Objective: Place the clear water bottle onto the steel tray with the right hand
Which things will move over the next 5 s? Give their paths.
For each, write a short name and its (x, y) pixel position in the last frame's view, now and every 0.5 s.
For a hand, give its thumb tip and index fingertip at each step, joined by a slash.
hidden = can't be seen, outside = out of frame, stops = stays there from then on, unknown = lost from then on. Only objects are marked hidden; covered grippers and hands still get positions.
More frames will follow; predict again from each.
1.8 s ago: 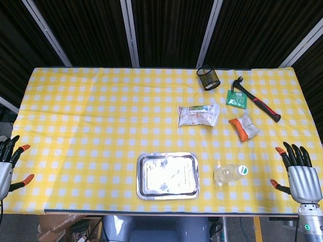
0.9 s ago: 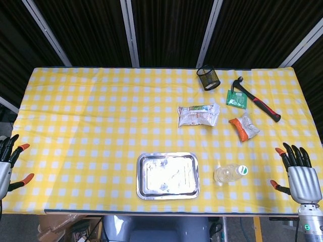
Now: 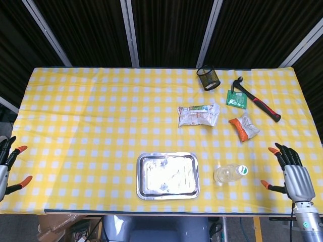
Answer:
clear water bottle: (230, 173) (230, 173) (229, 173) (226, 172) (224, 170) (227, 168) (225, 167) (204, 169) (184, 171) (179, 165) (177, 166)
right hand: (261, 180)/(269, 148) (252, 184)/(257, 153) (236, 192)/(238, 161) (221, 193)/(221, 163) (213, 182)/(214, 160) (213, 172)/(216, 163) (210, 171)/(213, 164) (190, 174)/(192, 167) (170, 177)/(172, 169) (163, 172)/(166, 163) (161, 175)/(164, 166)

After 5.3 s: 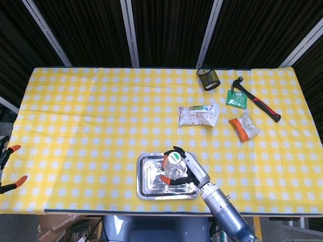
clear water bottle: (175, 166) (181, 167) (185, 153) (184, 160) (176, 172) (202, 162) (237, 159) (182, 164) (188, 158) (207, 157) (205, 162)
right hand: (160, 176)/(163, 168) (167, 175)/(169, 167) (167, 162)/(170, 152) (168, 171)/(171, 161) (161, 182)/(163, 172) (186, 169)/(189, 161) (219, 165)/(222, 157) (165, 172)/(168, 164) (172, 166)/(175, 158) (191, 163)/(194, 155) (189, 169)/(192, 161)

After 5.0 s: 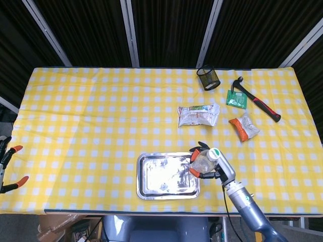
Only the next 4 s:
clear water bottle: (205, 162) (190, 164) (192, 167) (187, 174) (184, 178) (182, 181) (184, 182) (187, 181) (187, 183)
left hand: (28, 176)/(22, 147) (28, 176)/(23, 146) (30, 176)/(26, 147) (30, 176)/(26, 147) (30, 177)/(26, 147) (31, 177)/(27, 147) stops
right hand: (189, 169)/(192, 161) (175, 170)/(178, 162) (179, 173)/(181, 165) (174, 180)/(176, 173) (171, 184)/(172, 177) (170, 189)/(169, 174) (177, 191)/(173, 165) (203, 197)/(196, 169) (228, 207)/(217, 177)

